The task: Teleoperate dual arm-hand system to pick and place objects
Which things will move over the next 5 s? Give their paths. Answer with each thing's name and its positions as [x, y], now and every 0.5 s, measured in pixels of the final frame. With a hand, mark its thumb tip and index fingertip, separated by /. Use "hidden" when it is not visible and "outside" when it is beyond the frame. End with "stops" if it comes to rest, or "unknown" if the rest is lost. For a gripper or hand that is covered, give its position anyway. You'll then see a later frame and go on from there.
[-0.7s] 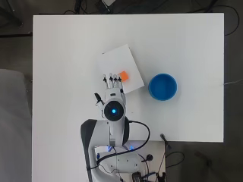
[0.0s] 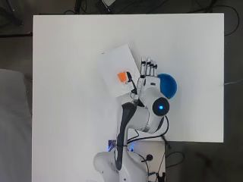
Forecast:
orange cube: [123, 77] [123, 77] [123, 77] [123, 77] hidden hidden [169, 78] [158, 82] [158, 85] hidden [166, 86]
five-fingered robot hand: [128, 72]/[143, 58] [125, 74]/[135, 61] [122, 76]/[128, 63] [120, 78]/[120, 66] [127, 74]/[128, 60] [140, 73]/[142, 58] [165, 79]/[168, 70] [154, 81]/[158, 73] [151, 80]/[163, 72] [135, 79]/[146, 65] [99, 91]/[106, 71]

